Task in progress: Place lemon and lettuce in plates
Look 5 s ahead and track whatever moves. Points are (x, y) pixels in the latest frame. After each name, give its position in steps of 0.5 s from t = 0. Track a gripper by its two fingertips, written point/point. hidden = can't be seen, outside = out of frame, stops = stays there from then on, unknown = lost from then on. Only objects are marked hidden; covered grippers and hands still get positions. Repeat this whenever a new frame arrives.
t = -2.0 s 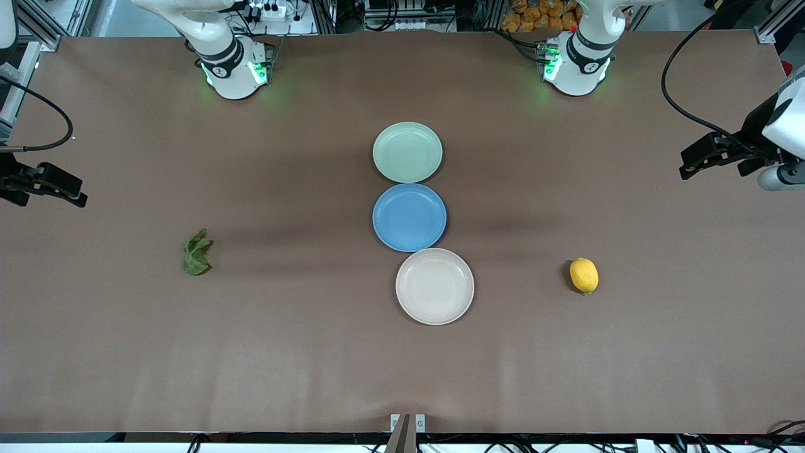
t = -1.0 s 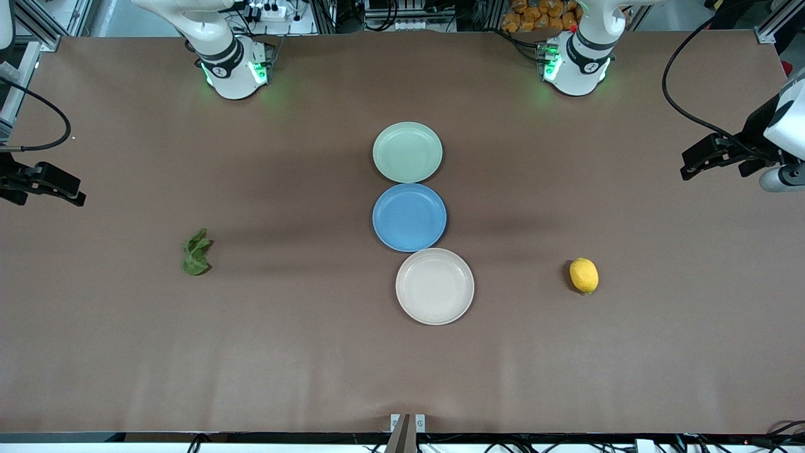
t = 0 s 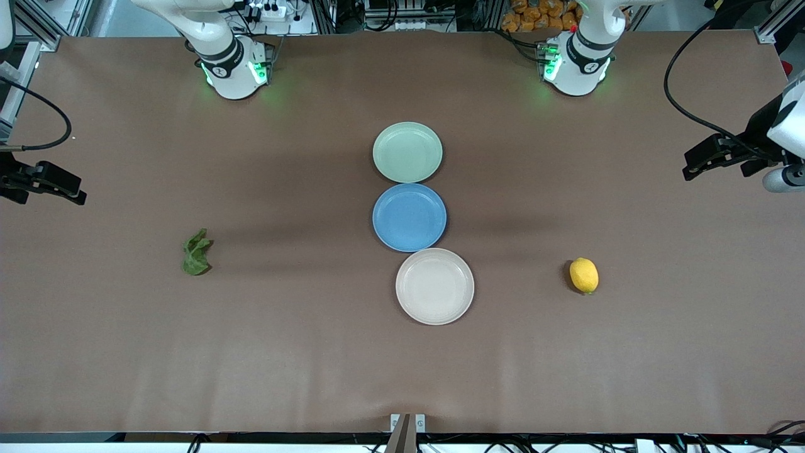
robot's left gripper: (688, 176)/(741, 172) (688, 176)/(741, 172) (688, 176)/(741, 172) (689, 176)/(742, 172) (689, 176)/(742, 172) (688, 176)/(741, 172) (687, 176)/(740, 172) (687, 176)/(740, 172) (687, 176)/(740, 172) (687, 176)/(740, 172) (673, 192)/(723, 189)

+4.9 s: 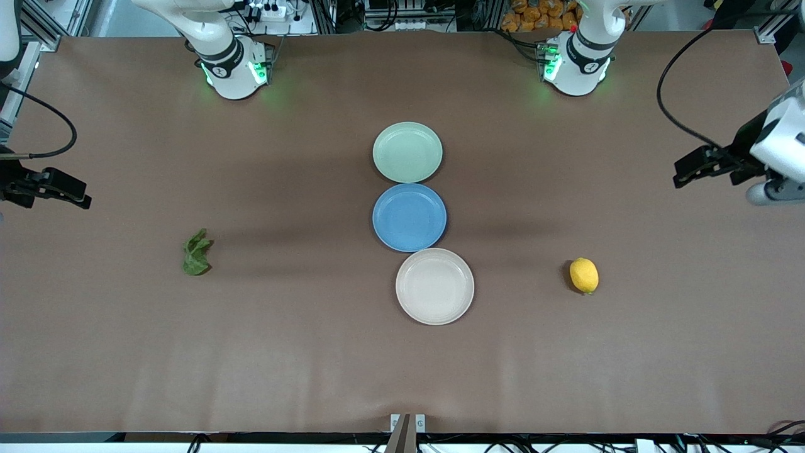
yellow lemon: (584, 276) (584, 276) (584, 276) (584, 276) (584, 276) (584, 276) (584, 276) (584, 276) (585, 276) (589, 281) (558, 282)
green lettuce leaf: (196, 253) (196, 253) (196, 253) (196, 253) (196, 253) (196, 253) (197, 253) (197, 253) (197, 253) (192, 255) (243, 234)
robot's left gripper: (677, 185)/(729, 182) (651, 220)/(698, 217) (617, 246)/(658, 244) (580, 259)/(617, 257) (575, 264)/(611, 263) (572, 265)/(606, 263) (572, 270)/(607, 268) (571, 274)/(606, 272) (571, 278)/(602, 276) (576, 284)/(600, 283) (572, 301)/(596, 298)
robot's right gripper: (34, 203)/(87, 204) (36, 203)/(88, 204) (71, 232)/(118, 233) (126, 248)/(164, 249) (153, 246)/(187, 247) (169, 249)/(202, 249) (182, 251)/(213, 251) (191, 255)/(208, 255) (198, 254)/(198, 254) (196, 253)/(197, 253) (224, 249)/(225, 249)

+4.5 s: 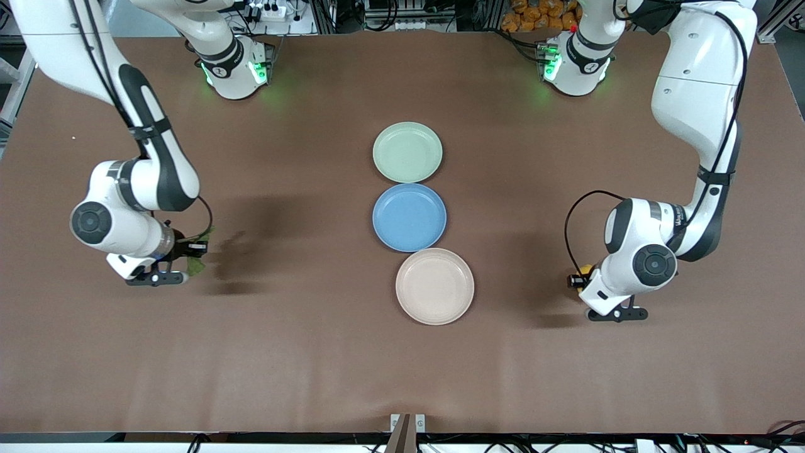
yellow lemon: (589, 281) (558, 282) (527, 284) (496, 285) (470, 282) (444, 278) (434, 279) stops
green lettuce leaf: (192, 255) (243, 234) (294, 213) (344, 191) (373, 170) (402, 149) stops
robot's left gripper: (576, 284)/(600, 283) (572, 301)/(596, 298) (523, 297)/(546, 291) (482, 290)/(504, 283) (443, 282)/(464, 276) (430, 278)/(451, 273) (422, 277)/(452, 270) (460, 299)/(493, 287) (529, 323)/(560, 305) (576, 307)/(609, 289) (605, 268)/(643, 253)
robot's right gripper: (196, 253)/(197, 253) (224, 249)/(225, 249) (268, 229)/(269, 229) (343, 188)/(344, 188) (376, 157)/(377, 157) (395, 146)/(395, 145) (400, 147)/(402, 146) (391, 153)/(410, 145) (367, 160)/(399, 151) (306, 194)/(345, 183) (183, 237)/(227, 229)

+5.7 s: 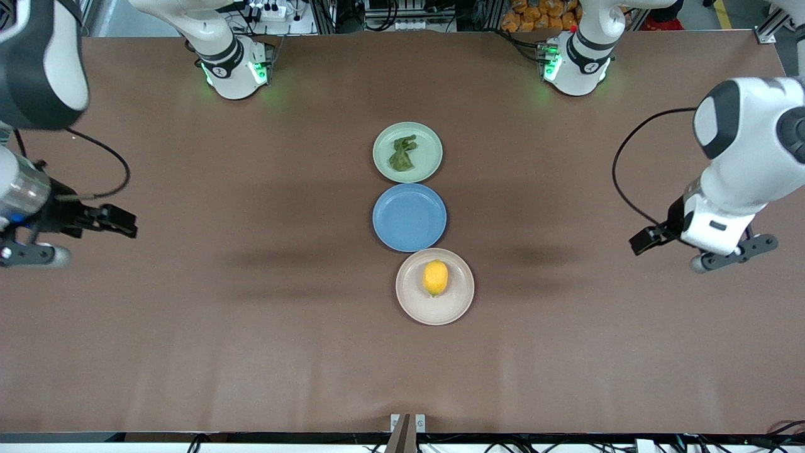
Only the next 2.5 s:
robot's left gripper: (637, 251)/(676, 237) (639, 218)/(680, 206) (647, 194)/(695, 189) (643, 172)/(696, 170) (649, 163)/(703, 161) (646, 165)/(700, 168)
robot's right gripper: (83, 233)/(133, 233) (47, 187)/(102, 188) (45, 196)/(100, 197) stops

